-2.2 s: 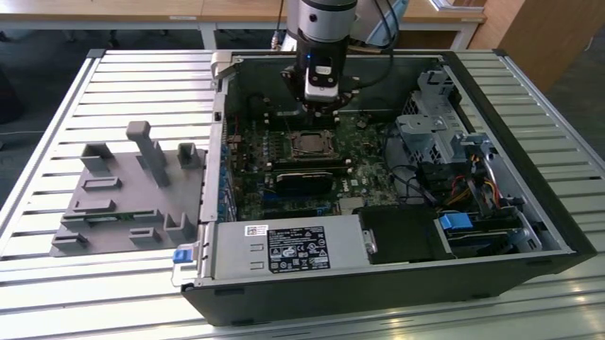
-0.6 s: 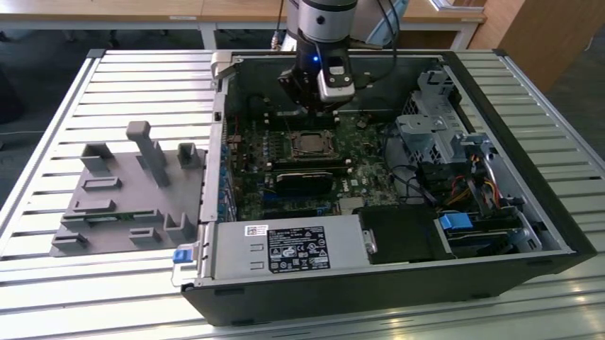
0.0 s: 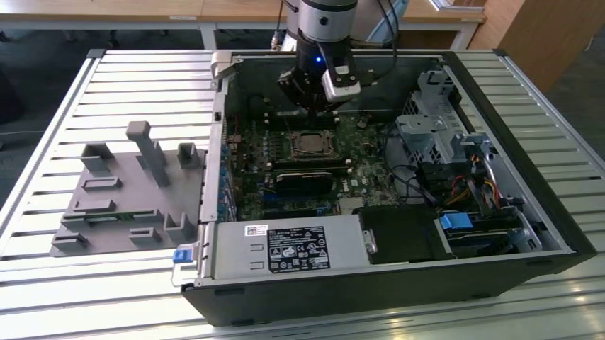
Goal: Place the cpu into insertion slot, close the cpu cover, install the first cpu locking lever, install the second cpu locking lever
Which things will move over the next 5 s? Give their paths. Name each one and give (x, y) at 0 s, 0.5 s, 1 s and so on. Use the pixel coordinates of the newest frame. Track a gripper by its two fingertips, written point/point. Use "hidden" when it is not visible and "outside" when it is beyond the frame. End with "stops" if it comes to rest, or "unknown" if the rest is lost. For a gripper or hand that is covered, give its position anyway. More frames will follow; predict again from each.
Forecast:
gripper: (315, 140)/(315, 140) (316, 140)/(315, 140) (316, 140)/(316, 140) (316, 140)/(316, 140) (316, 140)/(316, 141) (314, 141)/(314, 141) (311, 141)/(311, 141) (308, 141)/(308, 141) (302, 142)/(302, 142) (295, 143)/(295, 143) (291, 141)/(290, 141)

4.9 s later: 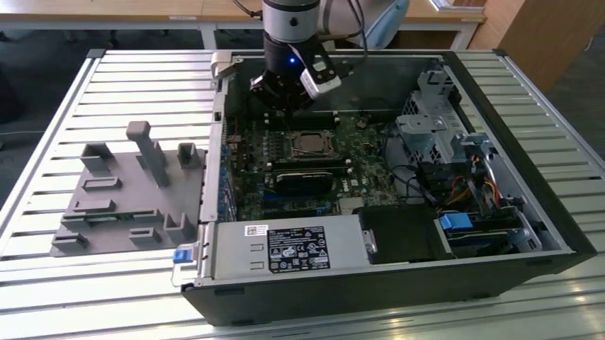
metal CPU locking lever: (287, 124) (287, 124) (287, 124) (287, 124) (287, 124) (287, 124) (289, 124) (293, 123) (296, 123) (300, 123) (302, 123)
gripper: (292, 142)/(291, 142) (287, 140)/(286, 140) (282, 139)/(282, 139) (279, 138)/(278, 138) (277, 135)/(277, 136) (277, 134)/(277, 134) (279, 133)/(279, 133) (285, 132)/(284, 132) (295, 131)/(295, 131) (305, 131)/(305, 131) (306, 129)/(305, 130)

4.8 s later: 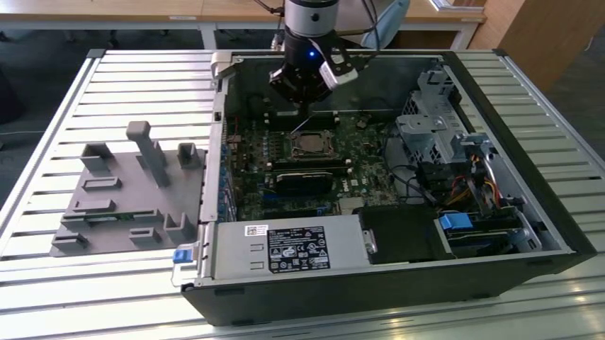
gripper: (306, 131)/(306, 131) (306, 129)/(305, 129) (307, 130)/(307, 130) (309, 131)/(309, 131) (310, 131)/(310, 131) (312, 132)/(312, 132) (315, 132)/(315, 132) (316, 134)/(316, 134) (318, 135)/(318, 135) stops

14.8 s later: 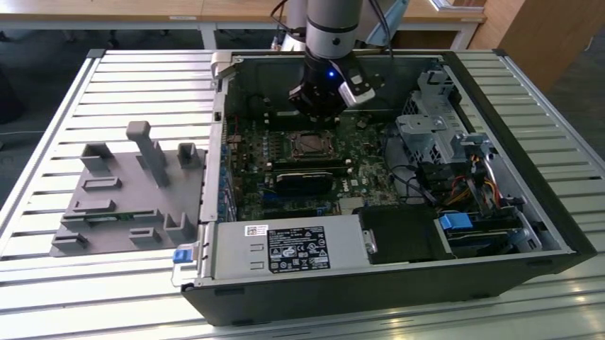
gripper: (323, 142)/(322, 142) (323, 142)/(323, 143) (323, 137)/(323, 137) (324, 136)/(323, 137) (325, 142)/(325, 142) (326, 147)/(325, 147) (326, 151)/(326, 151) (327, 154)/(327, 154) (328, 158)/(328, 158) (327, 160)/(327, 160) (323, 163)/(323, 163)

